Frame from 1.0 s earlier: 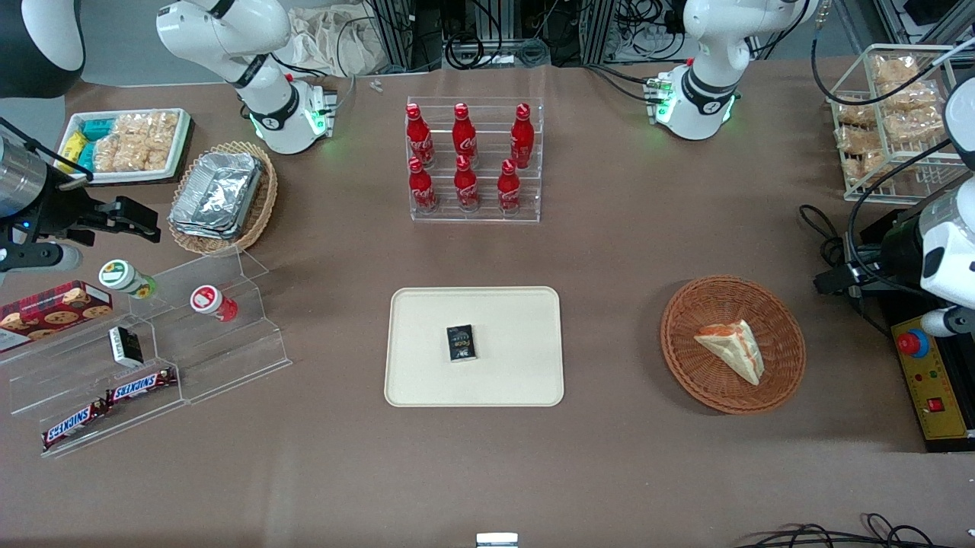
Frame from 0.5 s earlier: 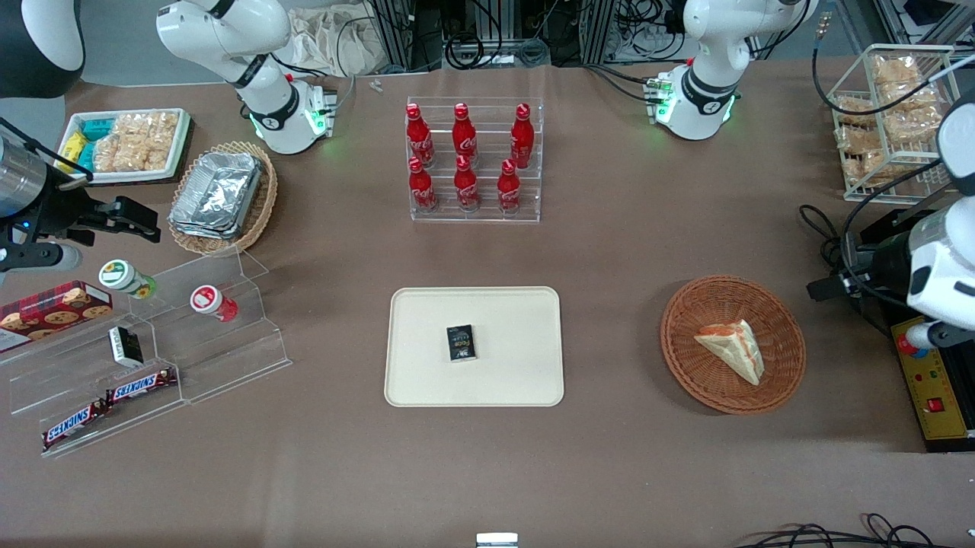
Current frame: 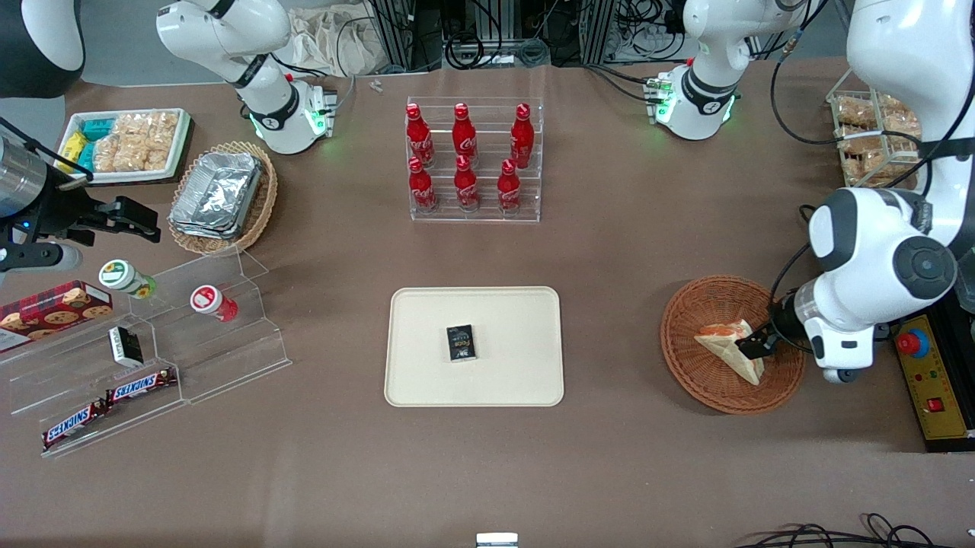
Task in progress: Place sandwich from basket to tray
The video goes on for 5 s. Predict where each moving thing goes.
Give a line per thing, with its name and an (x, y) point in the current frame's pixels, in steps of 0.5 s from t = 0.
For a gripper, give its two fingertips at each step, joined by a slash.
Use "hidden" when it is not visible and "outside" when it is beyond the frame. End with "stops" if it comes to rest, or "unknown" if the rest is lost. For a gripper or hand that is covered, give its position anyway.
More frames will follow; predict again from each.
triangular sandwich: (734, 349) (734, 349) (736, 349) (737, 350) (701, 346) (650, 340) (606, 352) hidden hidden hidden hidden
gripper: (748, 353)/(775, 320) (741, 363)/(762, 328) (735, 358)/(755, 325) (736, 355)/(749, 336) (764, 346)/(771, 337) (688, 331)/(697, 326) (576, 354)/(585, 351) (539, 354)/(547, 352) (523, 351)/(544, 348) (576, 331)/(625, 315) (702, 288)/(757, 270)

